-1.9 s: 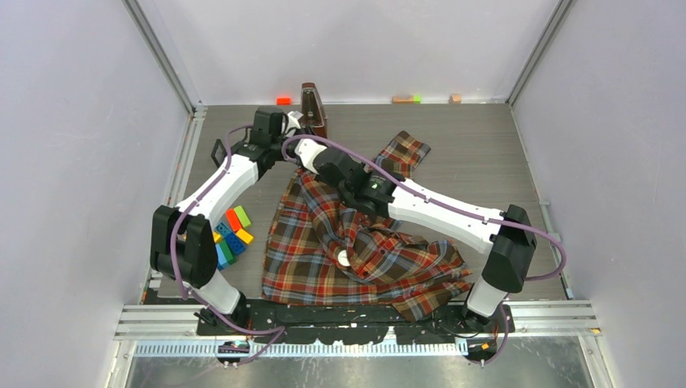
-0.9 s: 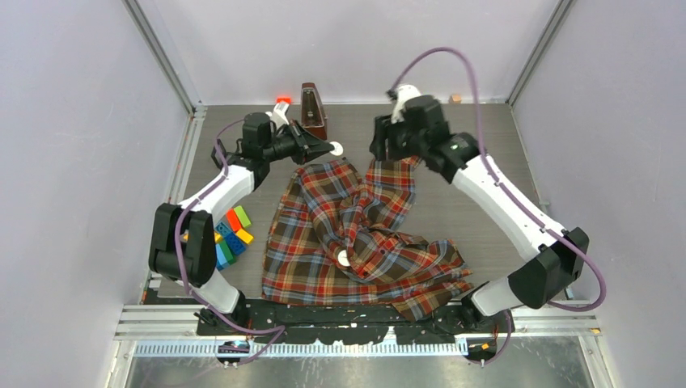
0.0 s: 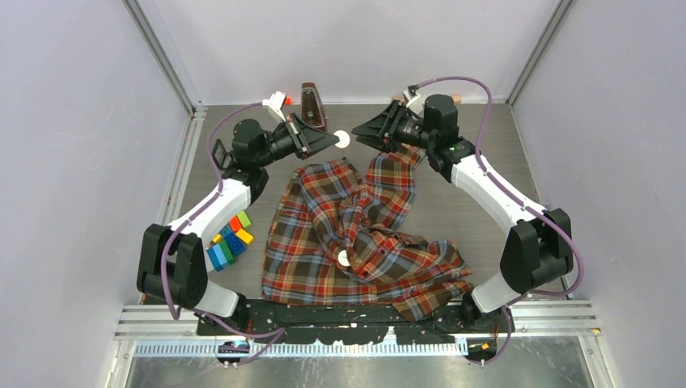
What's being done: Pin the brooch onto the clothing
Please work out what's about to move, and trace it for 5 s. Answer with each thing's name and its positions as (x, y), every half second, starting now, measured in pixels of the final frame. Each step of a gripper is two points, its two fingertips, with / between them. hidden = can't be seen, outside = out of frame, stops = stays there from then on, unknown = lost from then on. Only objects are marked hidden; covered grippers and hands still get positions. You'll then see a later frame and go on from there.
round white-backed brooch: (342, 138) (340, 134) (340, 135) (341, 140) (342, 154) (343, 157) (344, 155) (344, 156) (347, 163) (347, 165) (348, 169)
robot's left gripper: (337, 138)/(338, 137) (336, 134)/(336, 134) (335, 132)/(335, 132) (335, 142)/(339, 134) (336, 154)/(338, 150) (340, 159)/(341, 159) (342, 156)/(342, 156) (343, 158)/(343, 158) (347, 165)/(347, 165) stops
robot's right gripper: (353, 132)/(356, 138) (346, 134)/(348, 139) (342, 135)/(342, 135) (345, 142)/(345, 142) (348, 153)/(348, 153) (347, 157)/(348, 157) (344, 158)/(345, 160) (345, 161)/(345, 161) (348, 168)/(348, 168) stops

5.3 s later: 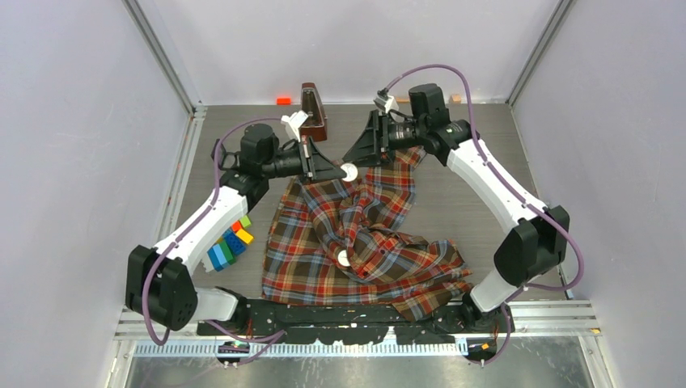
round white-backed brooch: (348, 171) (335, 193) (324, 215) (319, 230) (319, 239) (338, 245) (367, 240) (367, 228) stops
second round brooch: (344, 257) (344, 257) (344, 259) (347, 243) (351, 214) (352, 203) (352, 204) (352, 204) hidden hidden hidden
robot's left gripper: (345, 174)/(345, 173) (332, 194)/(332, 194) (324, 215)/(324, 214) (312, 237)/(312, 237) (311, 242)/(311, 242) (335, 248)/(335, 248) (368, 238)/(369, 238) (364, 228)/(364, 228) stops
robot's right gripper: (346, 158)/(352, 164) (368, 167)/(378, 170) (348, 229)/(361, 226) (352, 239)/(352, 239) (360, 191)/(360, 191) (369, 187)/(388, 186) (383, 220)/(401, 219) (383, 217)/(383, 217) (377, 222)/(377, 222) (372, 225)/(372, 225) (371, 231)/(371, 231)

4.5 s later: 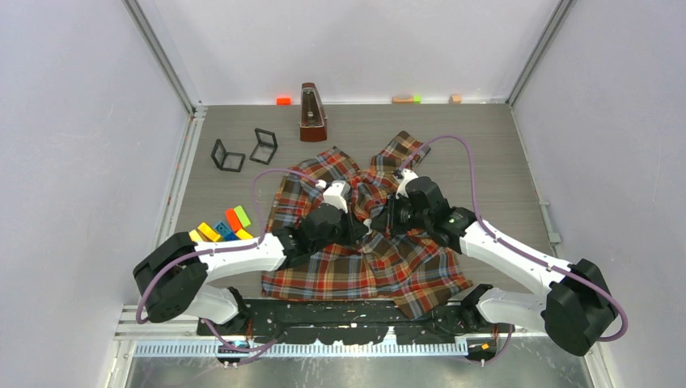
second round brooch: hidden hidden (348, 213) (347, 212) (345, 210) hidden hidden hidden (338, 235) stops
robot's right gripper: (372, 226)/(372, 226) (371, 231)/(371, 231) (371, 236)/(371, 236) (374, 234)/(389, 233) (374, 229)/(386, 221) (371, 235)/(378, 221) (366, 236)/(371, 226) (362, 235)/(364, 230) (358, 233)/(360, 231) (359, 228)/(360, 227) (360, 226)/(362, 225)

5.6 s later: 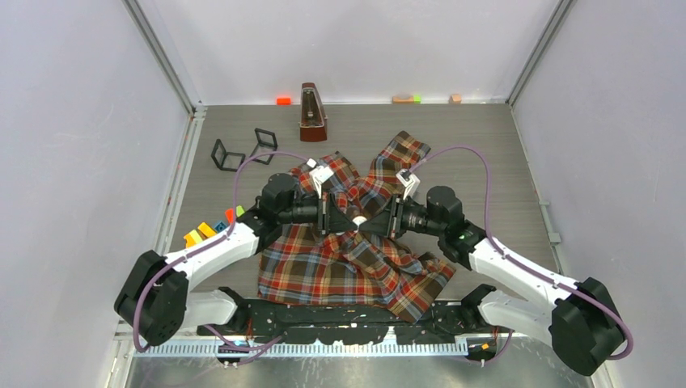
round white-backed brooch: (359, 222) (351, 244) (349, 249) (348, 250) (350, 250) (361, 237) (376, 215) (379, 210) (379, 210) (379, 211) (386, 214)
second round brooch: (339, 233) (334, 238) (333, 240) (333, 240) (337, 239) (357, 227) (382, 208) (387, 203) (385, 202) (381, 202) (380, 200)
plaid shirt: (352, 237) (350, 238) (349, 238) (349, 238) (350, 237) (355, 231) (359, 224) stops
robot's left gripper: (355, 225)/(356, 225) (330, 210)/(346, 213) (288, 191)/(313, 185) (282, 184)/(302, 180) (280, 192)/(298, 189) (285, 192)/(285, 192) (273, 208)/(274, 207) (296, 154)/(313, 149) (318, 174)/(334, 169) (308, 173)/(324, 167) (300, 171)/(316, 165)
robot's right gripper: (363, 224)/(365, 224) (398, 198)/(419, 203) (406, 196)/(425, 203) (387, 196)/(404, 201) (410, 199)/(416, 201) (441, 177)/(441, 177) (460, 136)/(460, 136) (450, 136)/(467, 144) (438, 207)/(455, 220) (437, 213)/(445, 219) (449, 205)/(449, 205)

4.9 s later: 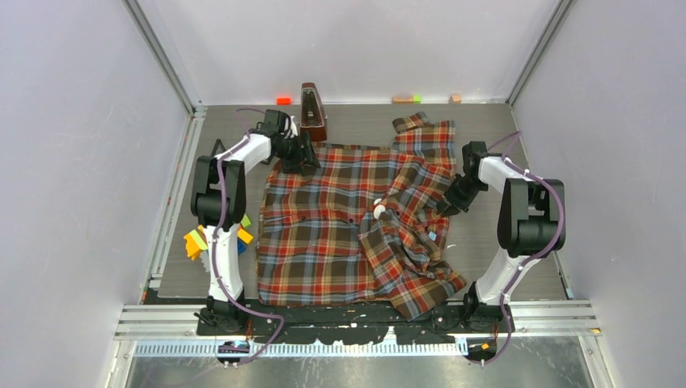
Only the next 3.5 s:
round white-backed brooch: (379, 211) (399, 208) (416, 201) (422, 199) (422, 200) (422, 215) stops
second round brooch: (378, 201) (388, 192) (401, 183) (405, 179) (405, 178) (405, 191) stops
plaid shirt: (357, 221) (363, 217) (371, 212) (374, 210) (374, 211) (374, 217) stops
robot's left gripper: (303, 172)/(318, 166) (295, 170)/(311, 164) (295, 161)/(315, 156) (393, 209)/(408, 218) (404, 237)/(415, 249) (405, 259)/(414, 273) (383, 208)/(403, 218) (262, 153)/(288, 146)
robot's right gripper: (441, 214)/(443, 215) (469, 179)/(469, 179) (465, 160)/(480, 166) (422, 146)/(434, 154) (406, 156)/(416, 163) (407, 147)/(418, 156) (416, 143)/(438, 155) (458, 134)/(487, 147)

